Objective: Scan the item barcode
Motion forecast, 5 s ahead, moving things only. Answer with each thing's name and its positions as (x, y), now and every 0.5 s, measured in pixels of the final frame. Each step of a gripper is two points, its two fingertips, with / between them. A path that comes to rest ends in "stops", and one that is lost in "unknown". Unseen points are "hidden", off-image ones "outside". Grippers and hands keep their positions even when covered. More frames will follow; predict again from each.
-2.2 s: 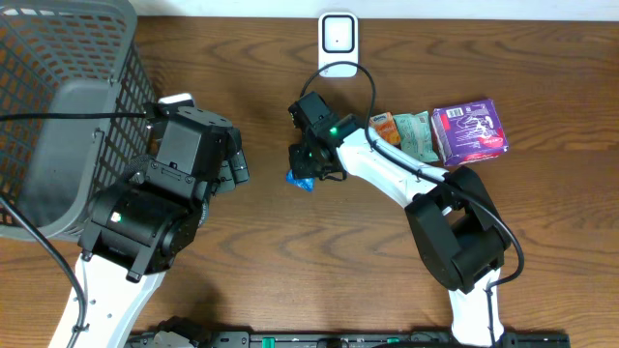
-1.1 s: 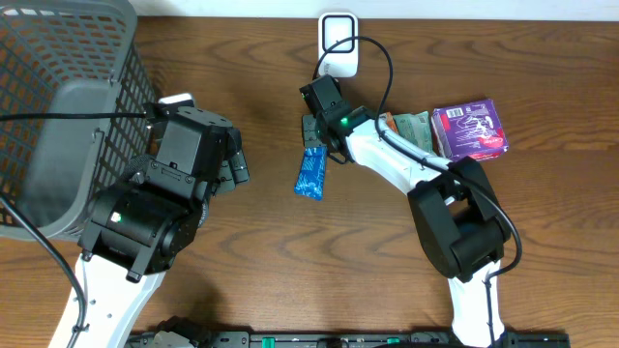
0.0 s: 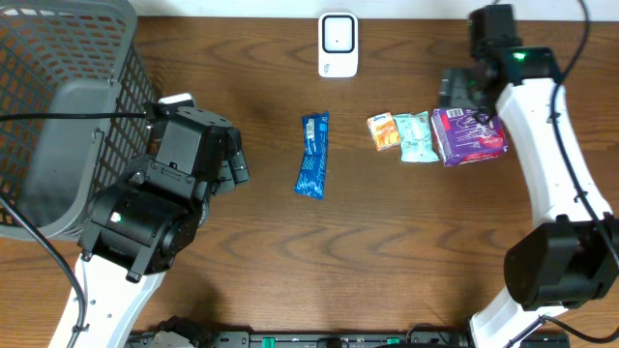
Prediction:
purple and red pack: (469, 131) (469, 131) (469, 131) (466, 131) (485, 121) (533, 107) (520, 127) (472, 135) (463, 137) stops
robot's right gripper: (454, 96)/(507, 103) (520, 99)/(565, 121) (491, 120)/(526, 135) (474, 141)/(488, 148) (479, 143)/(480, 143) (562, 115)/(563, 115) (521, 153)/(524, 153) (444, 130)/(490, 133) (477, 117)/(520, 136) (485, 136)/(505, 155) (480, 142)/(480, 142)

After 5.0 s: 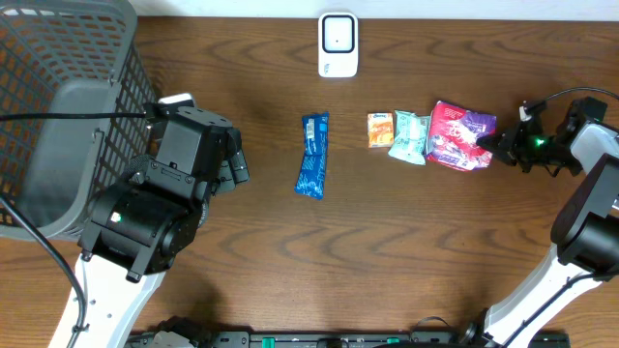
purple and red pack: (460, 136) (472, 67) (381, 24) (349, 26) (415, 32) (538, 89) (616, 133) (616, 138) stops
robot's right gripper: (480, 142)/(480, 142) (491, 67)/(491, 67) (384, 20)/(384, 20) (370, 36)/(370, 36) (420, 36)/(420, 36) (605, 104)/(605, 104) outside outside outside (458, 84)/(483, 97) (416, 124)/(433, 134)

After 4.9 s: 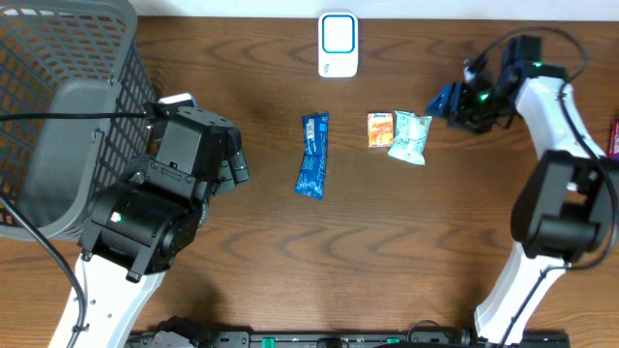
mint green wipes packet: (410, 137) (405, 138) (427, 125) (432, 126) (437, 128) (443, 130) hidden (445, 134) (443, 139) (440, 147) (439, 146)
robot's right gripper: (424, 114)/(443, 125) (413, 138)/(413, 138) (435, 123)/(435, 123) (473, 101)/(473, 101) (462, 124)/(463, 124) (411, 142)/(425, 138) (420, 125)/(442, 120) (433, 116)/(460, 114) (415, 128)/(438, 125) (419, 155)/(438, 154) (459, 135)/(473, 137)

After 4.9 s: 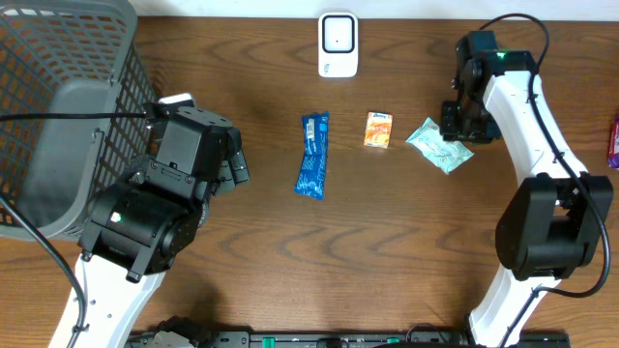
mint green wipes packet: (439, 146) (438, 147) (437, 147) (437, 147) (437, 147) (436, 148) (431, 153) (426, 158) (423, 159) (421, 160) (460, 150)
robot's right gripper: (451, 139)/(469, 140) (447, 154)/(447, 154) (430, 189)/(430, 189) (435, 114)/(442, 115) (445, 120)/(475, 125) (434, 140)/(455, 142) (427, 166)/(442, 171) (448, 148)/(469, 155) (434, 153)/(447, 159) (429, 156)/(429, 156) (471, 145)/(471, 145)

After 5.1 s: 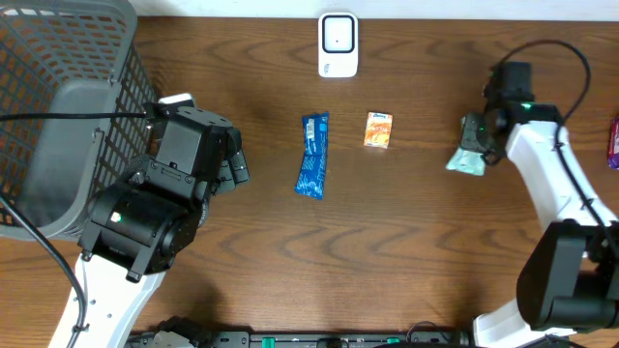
mint green wipes packet: (470, 148) (474, 146) (449, 151) (442, 156) (442, 156) (439, 157) (436, 141) (396, 96) (356, 52) (389, 36) (471, 41)
robot's right gripper: (484, 140)/(484, 140) (485, 149)/(485, 149) (421, 148)/(445, 141) (425, 114)/(456, 112) (456, 135)/(476, 142) (440, 154)/(443, 155) (439, 138)/(439, 138) (401, 49)/(401, 49) (352, 27)/(352, 27) (340, 32)/(340, 32) (452, 33)/(452, 33)

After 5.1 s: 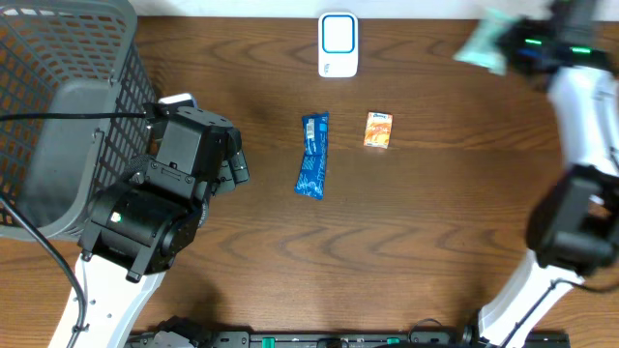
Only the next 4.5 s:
mint green wipes packet: (487, 42) (581, 102) (584, 116) (587, 130) stops
small orange tissue packet: (378, 130) (378, 130) (378, 130) (378, 130) (378, 130) (378, 130) (378, 130) (368, 129) (356, 114) (352, 114)
robot's right gripper: (500, 40)/(500, 40) (596, 98)/(596, 98) (596, 117)/outside (549, 100)/(574, 114) (429, 87)/(452, 99) (378, 111)/(394, 113) (376, 132)/(392, 136) (363, 132)/(363, 132) (359, 116)/(359, 116) (355, 113)/(355, 113)

